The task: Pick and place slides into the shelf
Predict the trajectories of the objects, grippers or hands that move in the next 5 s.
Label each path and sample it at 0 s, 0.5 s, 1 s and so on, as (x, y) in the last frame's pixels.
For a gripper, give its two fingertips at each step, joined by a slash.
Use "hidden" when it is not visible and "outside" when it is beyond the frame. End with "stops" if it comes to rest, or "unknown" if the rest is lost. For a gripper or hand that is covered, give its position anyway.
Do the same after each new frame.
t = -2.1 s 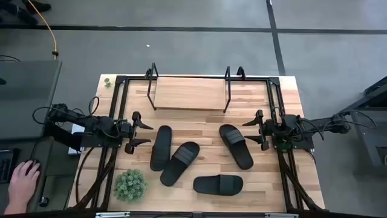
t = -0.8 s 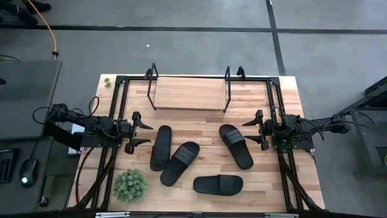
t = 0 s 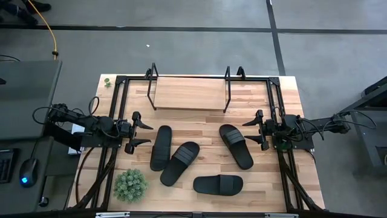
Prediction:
robot's left gripper: (153, 130)/(151, 140) (153, 130)/(151, 140) (153, 130)/(151, 140) (153, 130)/(151, 140) (153, 130)/(151, 140) (153, 130)/(151, 140) (153, 130)/(151, 140) (153, 129)/(151, 139) (153, 123)/(152, 132) (150, 112)/(152, 121) (149, 112)/(152, 120)

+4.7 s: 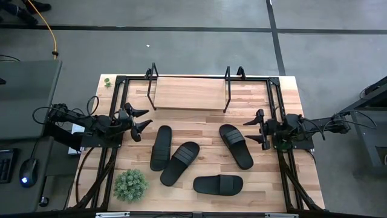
robot's left gripper: (149, 112)/(152, 120) (149, 111)/(152, 119) (147, 109)/(149, 118) (144, 103)/(145, 112) (148, 106)/(149, 116) (148, 106)/(149, 115) (147, 106)/(149, 115) (147, 106)/(149, 115) (147, 106)/(149, 115) (155, 118)/(153, 128) (171, 135)/(170, 145)
robot's right gripper: (245, 136)/(243, 125) (246, 130)/(245, 119) (248, 121)/(249, 111) (241, 123)/(242, 111) (229, 132)/(230, 120) (228, 140)/(229, 130) (231, 144)/(232, 134) (232, 150)/(233, 140) (229, 154)/(230, 144) (229, 154)/(230, 144) (230, 151)/(231, 140)

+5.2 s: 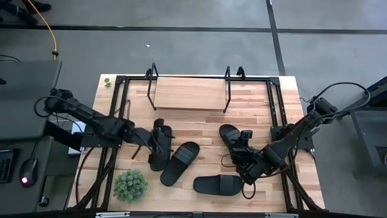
black slide sandal: (236, 147) (236, 147) (236, 147) (236, 147) (236, 146) (236, 145) (235, 144) (232, 145) (229, 143) (226, 134) (223, 118)
robot's left gripper: (176, 140)/(174, 151) (179, 150)/(177, 160) (178, 147)/(176, 157) (179, 146)/(177, 156) (179, 147)/(177, 156) (179, 147)/(177, 156) (179, 145)/(177, 155) (179, 142)/(178, 151) (186, 129)/(186, 139) (185, 123)/(185, 133) (181, 120)/(181, 130)
robot's right gripper: (229, 150)/(231, 140) (232, 149)/(233, 139) (237, 145)/(239, 136) (237, 142)/(239, 133) (233, 139)/(235, 130) (233, 138)/(235, 132) (234, 136)/(234, 136) (232, 136)/(232, 136) (229, 131)/(229, 131) (225, 122)/(225, 122) (223, 105)/(223, 105)

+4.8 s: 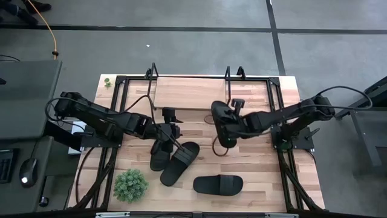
black slide sandal: (224, 124) (222, 110) (220, 96) (218, 88) (217, 88) (216, 91) (216, 91) (216, 90) (216, 90) (217, 90) (219, 90)
robot's left gripper: (183, 122)/(182, 132) (174, 110)/(176, 120) (170, 105)/(174, 115) stops
robot's right gripper: (225, 112)/(225, 112) (221, 95)/(221, 95) (220, 82)/(220, 82) (220, 75)/(220, 75) (217, 77)/(217, 77) (216, 81)/(216, 81) (217, 81)/(217, 81) (217, 81)/(217, 81) (218, 83)/(218, 83) (221, 83)/(221, 83) (221, 83)/(221, 83)

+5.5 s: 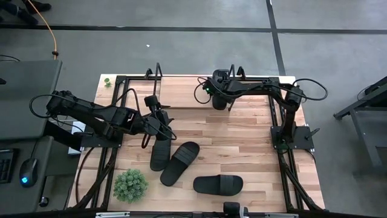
robot's right gripper: (223, 82)/(223, 82) (226, 83)/(226, 83) (226, 84)/(226, 83) (228, 87)/(228, 82) (227, 88)/(227, 83) (224, 93)/(225, 88) (216, 106)/(218, 101) (204, 125)/(206, 119) (200, 134)/(200, 128) (200, 140)/(200, 135) (198, 143)/(197, 139)

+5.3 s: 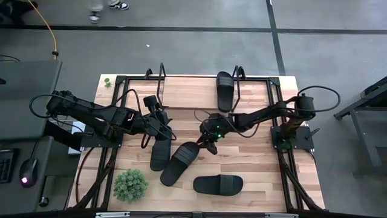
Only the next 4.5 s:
black slide sandal: (180, 163) (180, 163) (180, 163) (179, 163) (176, 166) (173, 169) (172, 170) (172, 170) (173, 169) (174, 166)
robot's right gripper: (196, 148)/(196, 144) (195, 150)/(195, 146) (194, 153)/(194, 149) (193, 154)/(193, 151) (187, 160)/(187, 157) (187, 165)/(186, 162) (185, 165)/(184, 162) (184, 161)/(184, 161) (184, 160)/(184, 160) (187, 157)/(187, 157)

